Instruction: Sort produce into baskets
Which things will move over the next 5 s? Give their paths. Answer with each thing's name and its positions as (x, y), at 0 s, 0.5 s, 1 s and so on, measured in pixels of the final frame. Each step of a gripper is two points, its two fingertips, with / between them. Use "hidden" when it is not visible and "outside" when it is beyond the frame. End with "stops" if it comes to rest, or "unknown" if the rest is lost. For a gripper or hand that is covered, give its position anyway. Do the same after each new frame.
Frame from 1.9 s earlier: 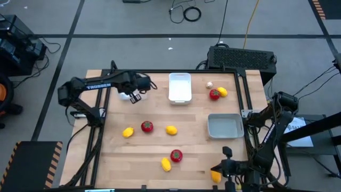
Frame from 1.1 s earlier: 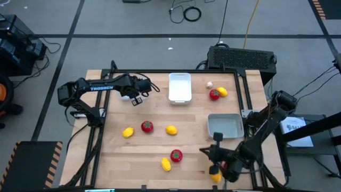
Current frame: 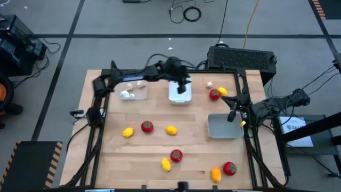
robot's left gripper: (190, 77)/(190, 81) (205, 81)/(206, 85) (193, 59)/(194, 64) (163, 61)/(165, 64) (153, 66)/(154, 69) (153, 65)/(155, 69) (153, 66)/(155, 70) (153, 66)/(154, 69) (153, 66)/(154, 70) (151, 65)/(153, 68) (136, 58)/(139, 60)
robot's right gripper: (221, 98)/(221, 98) (226, 88)/(226, 88) (232, 78)/(232, 78) (215, 67)/(215, 67) (211, 69)/(213, 68) (207, 77)/(213, 73) (204, 83)/(213, 79) (204, 86)/(212, 82) (207, 86)/(212, 84) (206, 79)/(209, 78) (178, 77)/(180, 74)

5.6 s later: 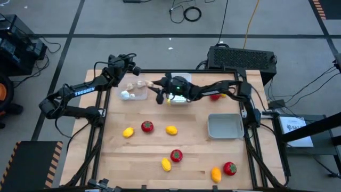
garlic bulb: (150, 84) (142, 87) (140, 87) (143, 92) stops
robot's left gripper: (129, 56)/(132, 58) (129, 56)/(132, 58) (129, 56)/(132, 58) (131, 57)/(134, 59) (146, 78)/(148, 80) (149, 99)/(149, 103) (138, 103)/(137, 107) (143, 103)/(143, 108) (146, 102)/(146, 108) (146, 102)/(146, 108) (146, 98)/(146, 105)
robot's right gripper: (149, 86)/(151, 82) (139, 89)/(141, 85) (138, 91)/(141, 84) (141, 90)/(143, 82) (162, 103)/(165, 95) (171, 127)/(174, 117) (166, 135)/(169, 126) (166, 132)/(170, 123) (169, 133)/(172, 124) stops

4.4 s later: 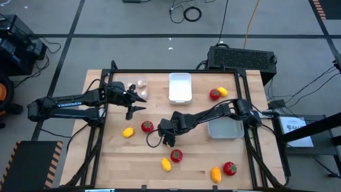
robot's left gripper: (146, 102)/(146, 108) (146, 99)/(146, 105) (146, 98)/(146, 104) (144, 94)/(145, 100) (144, 94)/(145, 100) (144, 94)/(145, 100) (143, 94)/(145, 100) (143, 94)/(145, 100) (143, 94)/(145, 100) (145, 92)/(146, 98) (150, 102)/(151, 107)
robot's right gripper: (168, 134)/(171, 125) (168, 134)/(171, 125) (168, 131)/(170, 125) (165, 108)/(167, 101) (173, 88)/(177, 81) (176, 85)/(181, 77) (176, 97)/(180, 88) (181, 117)/(185, 107) (186, 148)/(190, 137) (199, 172)/(208, 164) (212, 185)/(222, 178)

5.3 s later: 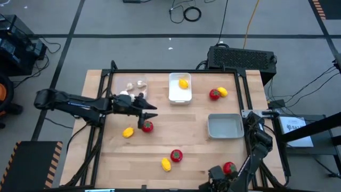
robot's left gripper: (157, 108)/(157, 114) (158, 108)/(158, 114) (158, 108)/(158, 114) (158, 108)/(158, 114) (158, 108)/(158, 114) (158, 108)/(158, 114) (157, 109)/(158, 115) (155, 111)/(155, 117) (154, 111)/(155, 117) (153, 106)/(154, 112) (154, 98)/(156, 104)
robot's right gripper: (211, 183)/(222, 179) (210, 179)/(220, 175) (213, 175)/(224, 171) (211, 176)/(222, 172) (211, 177)/(219, 173) (211, 171)/(218, 167) (195, 146)/(202, 142) (183, 120)/(189, 114) (175, 89)/(181, 84) (177, 84)/(184, 77) (189, 89)/(195, 82)

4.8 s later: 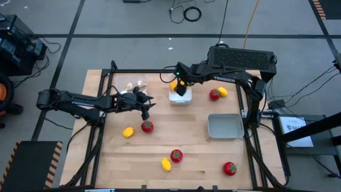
yellow lemon: (222, 92) (222, 92) (222, 92) (222, 92) (222, 92) (220, 89) (217, 85) (203, 84) (185, 83) (182, 93) (183, 97)
robot's left gripper: (154, 98)/(156, 104) (153, 100)/(155, 106) (150, 98)/(152, 103) (152, 97)/(154, 102) (152, 97)/(154, 102) (152, 97)/(154, 102) (152, 97)/(154, 102) (152, 97)/(154, 102) (152, 97)/(154, 102) (151, 97)/(154, 102) (146, 99)/(148, 105)
robot's right gripper: (181, 86)/(187, 78) (199, 85)/(206, 78) (214, 88)/(223, 84) (217, 89)/(226, 87) (219, 94)/(228, 91) (218, 93)/(226, 90) (215, 87)/(221, 85) (192, 79)/(197, 76) (179, 84)/(184, 81) (177, 84)/(184, 80) (167, 93)/(173, 87)

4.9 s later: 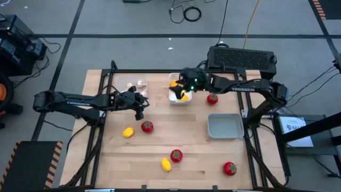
red tomato: (176, 156) (176, 156) hidden (176, 156) (179, 153) (181, 151) (182, 151) hidden hidden (181, 151) (181, 152)
robot's left gripper: (148, 99)/(150, 105) (143, 103)/(144, 109) (142, 110)/(142, 116) (143, 113)/(143, 119) (145, 117)/(145, 124) (146, 117)/(146, 124) (146, 117)/(146, 123) (146, 117)/(146, 123) (146, 117)/(146, 124) (146, 112)/(146, 119) (135, 94)/(138, 100)
robot's right gripper: (169, 88)/(175, 82) (164, 122)/(169, 115) (158, 163)/(162, 152) (160, 170)/(168, 160) (161, 168)/(170, 159) (163, 168)/(171, 159) (161, 166)/(169, 158) (163, 166)/(167, 160) (161, 133)/(165, 127) (172, 88)/(176, 82) (179, 83)/(183, 78)

